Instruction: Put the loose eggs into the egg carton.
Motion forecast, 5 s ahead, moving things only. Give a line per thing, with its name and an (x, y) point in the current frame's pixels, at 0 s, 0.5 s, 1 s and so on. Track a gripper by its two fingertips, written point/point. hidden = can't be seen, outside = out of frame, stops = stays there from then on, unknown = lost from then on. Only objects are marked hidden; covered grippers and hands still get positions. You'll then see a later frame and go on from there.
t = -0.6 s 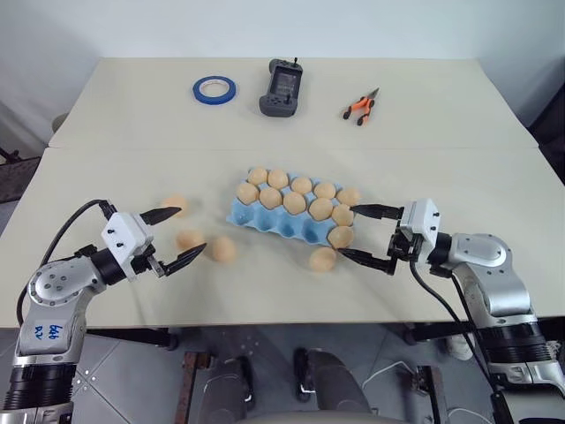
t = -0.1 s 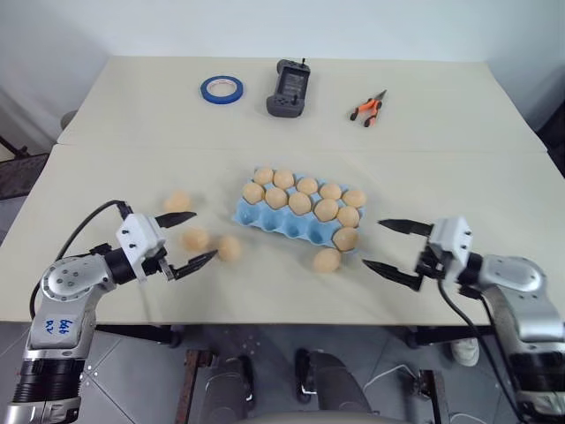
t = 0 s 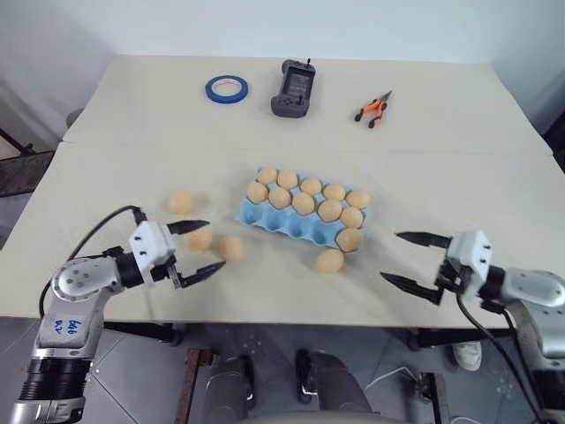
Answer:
brown egg: (329, 261) (329, 264) (328, 267) (326, 265) (320, 240) (319, 231) (314, 230) (319, 231) stops
brown egg: (231, 248) (230, 248) (229, 248) (228, 247) (227, 248) (229, 248) (224, 249) (228, 247) (230, 244) (282, 217) (298, 221)
left gripper: (211, 223)/(226, 261) (211, 230)/(226, 269) (212, 236)/(227, 277) (211, 241)/(226, 282) (207, 238)/(224, 277) (185, 233)/(207, 269) (173, 228)/(197, 262) (223, 220)/(242, 255) (238, 231)/(246, 248) (290, 205)/(296, 223) (281, 200)/(290, 227)
right gripper: (395, 234)/(379, 272) (366, 243)/(355, 274) (337, 252)/(332, 276) (313, 253)/(312, 272) (312, 218)/(306, 244) (348, 204)/(336, 246) (380, 234)/(371, 278) (369, 235)/(362, 283) (355, 232)/(343, 280) (366, 226)/(347, 269) (371, 225)/(350, 265)

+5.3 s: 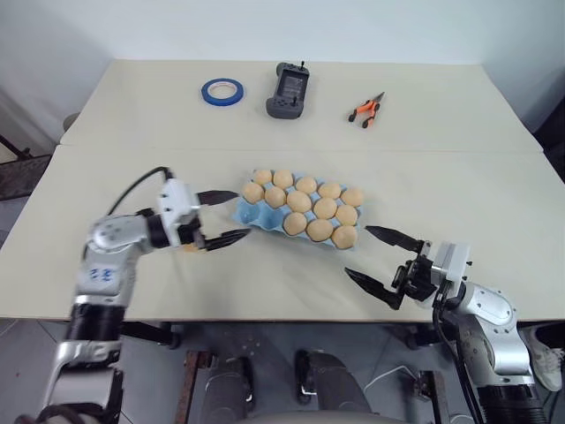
brown egg: (195, 240) (199, 240) (197, 241) (202, 240) (255, 210) (267, 213) stops
brown egg: (181, 205) (184, 204) (181, 204) (182, 204) (181, 204) (180, 205) (181, 204) (184, 203) (196, 201) (220, 197) (245, 206)
left gripper: (239, 194)/(252, 230) (146, 228)/(176, 258) (167, 231)/(194, 257) (204, 225)/(220, 241) (268, 196)/(277, 214) (253, 183)/(268, 216) (208, 186)/(232, 214) (161, 192)/(195, 210) (178, 189)/(207, 205) (210, 185)/(233, 201) (242, 184)/(259, 203)
right gripper: (364, 227)/(344, 268) (356, 225)/(341, 268) (353, 227)/(339, 270) (342, 233)/(328, 278) (358, 231)/(340, 272) (368, 230)/(346, 270) (359, 229)/(338, 271) (344, 227)/(329, 271) (341, 229)/(326, 272) stops

